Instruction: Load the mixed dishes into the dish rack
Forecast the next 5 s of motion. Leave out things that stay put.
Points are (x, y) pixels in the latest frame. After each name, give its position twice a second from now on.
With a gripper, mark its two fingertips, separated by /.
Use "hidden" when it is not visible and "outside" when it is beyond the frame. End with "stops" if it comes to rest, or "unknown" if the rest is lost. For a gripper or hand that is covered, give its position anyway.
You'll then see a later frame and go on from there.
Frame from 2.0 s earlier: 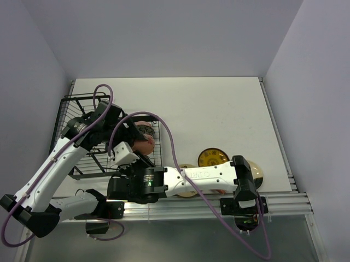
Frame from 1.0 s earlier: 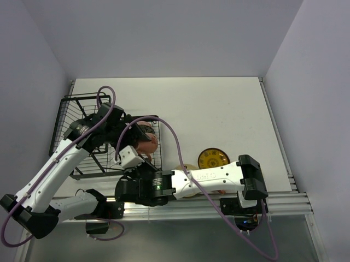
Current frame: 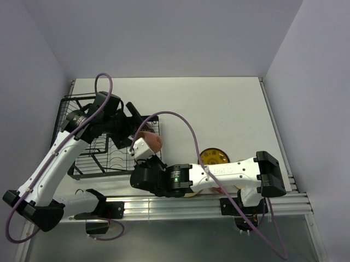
plain pink mug: (150, 142) (153, 144) (134, 141) (122, 148) (112, 140) (108, 136) (107, 131) (108, 133) (114, 135) (120, 136) (119, 137)
robot's left gripper: (135, 143)/(150, 128) (125, 124)/(141, 110) (101, 105)/(117, 92) (103, 100)/(115, 90) (109, 104)/(123, 95) (111, 104)/(126, 96) (114, 104)/(129, 96) (116, 104)/(131, 97) (116, 106)/(130, 99) (115, 108)/(129, 102) (116, 110)/(129, 104)
robot's right gripper: (148, 157)/(150, 155) (151, 157)/(153, 156) (138, 158)/(139, 156) (125, 164)/(127, 162) (114, 153)/(115, 152) (107, 147)/(108, 146) (105, 140)/(106, 139) (107, 143)/(108, 142) (112, 147)/(113, 146) (117, 150)/(118, 149) (116, 152)/(120, 150)

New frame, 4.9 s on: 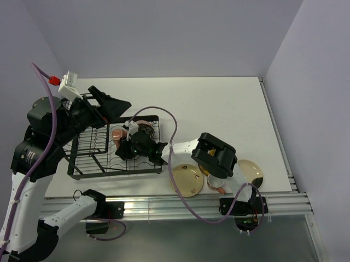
pink mug with printed design: (216, 182) (216, 182) (216, 182) (216, 182) (216, 182) (216, 182) (216, 182) (218, 180) (211, 160) (186, 150) (180, 147)
robot's left gripper: (116, 110)/(129, 104) (116, 110)/(130, 104) (117, 112)/(131, 106) (120, 114)/(133, 108) (145, 130)/(159, 126) (146, 134)/(160, 129) (146, 135)/(160, 131) (147, 138)/(162, 134) (157, 144)/(167, 147) (167, 148)/(171, 157) (169, 149)/(174, 159)
robot's right gripper: (116, 153)/(120, 151) (114, 151)/(122, 148) (119, 155)/(131, 149) (133, 140)/(150, 136) (195, 157)/(210, 159) (204, 174)/(217, 175) (206, 180)/(213, 180) (211, 178)/(211, 178) (205, 154)/(205, 154) (185, 145)/(185, 145) (179, 143)/(179, 143)

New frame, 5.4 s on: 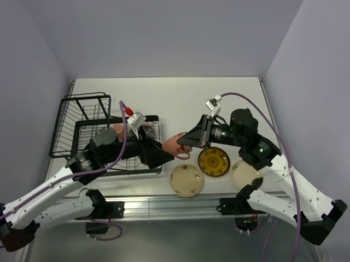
pink mug with printed design: (177, 145) (173, 149) (169, 148) (167, 145) (165, 143) (161, 135) (160, 134) (154, 141) hidden (155, 143) (157, 143)
robot's left gripper: (164, 146)/(173, 155) (161, 143)/(171, 154) (164, 145)/(170, 154) (163, 147)/(168, 154) (160, 148)/(167, 152) (153, 139)/(164, 135) (154, 139)/(166, 133) (152, 149)/(164, 142) (150, 150)/(163, 142) (148, 150)/(161, 143) (147, 151)/(160, 143)
robot's right gripper: (177, 141)/(177, 141) (176, 147)/(176, 147) (171, 143)/(171, 143) (170, 144)/(170, 144) (171, 139)/(176, 140) (183, 145)/(195, 140) (170, 160)/(183, 151) (161, 152)/(171, 145) (156, 160)/(166, 153) (156, 157)/(159, 155) (158, 156)/(159, 155)

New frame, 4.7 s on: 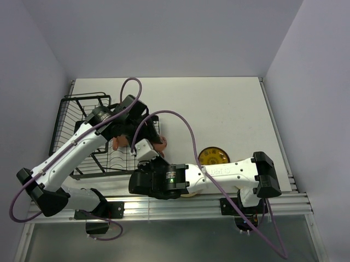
pink mug with printed design: (155, 143) (159, 144) hidden (145, 147) (135, 144) (135, 144) (136, 145) stops
robot's left gripper: (148, 150)/(161, 142) (144, 154)/(163, 143) (138, 130)/(156, 118) (110, 109)/(126, 97) (103, 104)/(113, 96) (109, 107)/(119, 102) (118, 113)/(129, 111) (132, 120)/(143, 120) (180, 142)/(195, 143) (192, 156)/(203, 158) (196, 158)/(205, 160)
robot's right gripper: (158, 155)/(160, 154) (162, 155)/(164, 154) (162, 159)/(163, 158) (149, 157)/(150, 156) (139, 156)/(140, 155) (139, 154)/(140, 153) (138, 158)/(147, 152) (166, 132)/(179, 130) (222, 137)/(233, 142) (231, 146)/(241, 152) (231, 149)/(240, 154)

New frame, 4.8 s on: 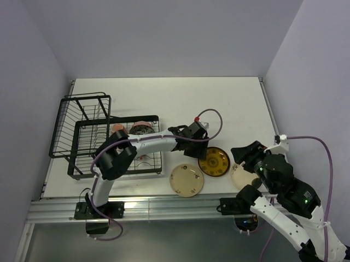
yellow patterned plate: (214, 162) (217, 163) (213, 163) (200, 150) (185, 147) (163, 131) (136, 109) (108, 94) (86, 98) (77, 104) (77, 107)
robot's left gripper: (195, 157)/(205, 159) (202, 159)/(204, 159) (198, 158)/(199, 158) (184, 141)/(185, 142) (166, 139)/(167, 139) (152, 142)/(153, 143) (100, 122)/(114, 123) (65, 113)/(65, 120) (77, 116)/(81, 124) (77, 118)/(78, 128) (76, 119)/(77, 129)
robot's right gripper: (232, 148)/(241, 153) (232, 149)/(241, 154) (228, 150)/(238, 154) (213, 148)/(226, 148) (200, 147)/(212, 143) (187, 144)/(187, 144) (175, 112)/(175, 112) (127, 89)/(127, 89) (100, 90)/(100, 90) (92, 100)/(92, 100) (92, 101)/(92, 101)

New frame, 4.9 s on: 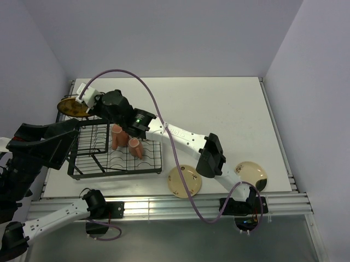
robot's left gripper: (76, 118)/(77, 129) (76, 119)/(77, 129) (75, 119)/(75, 129) (76, 120)/(77, 129) (74, 121)/(75, 130) (73, 121)/(74, 130) (73, 121)/(74, 130) (73, 121)/(74, 130) (73, 122)/(74, 131) (74, 122)/(75, 131) (111, 120)/(122, 126)
robot's right gripper: (92, 101)/(92, 101) (92, 100)/(92, 100) (92, 101)/(92, 101) (92, 101)/(92, 101) (91, 106)/(91, 106) (94, 106)/(94, 106) (98, 106)/(98, 106) (98, 108)/(105, 99) (97, 108)/(107, 97) (99, 107)/(110, 93) (152, 93)/(171, 90)

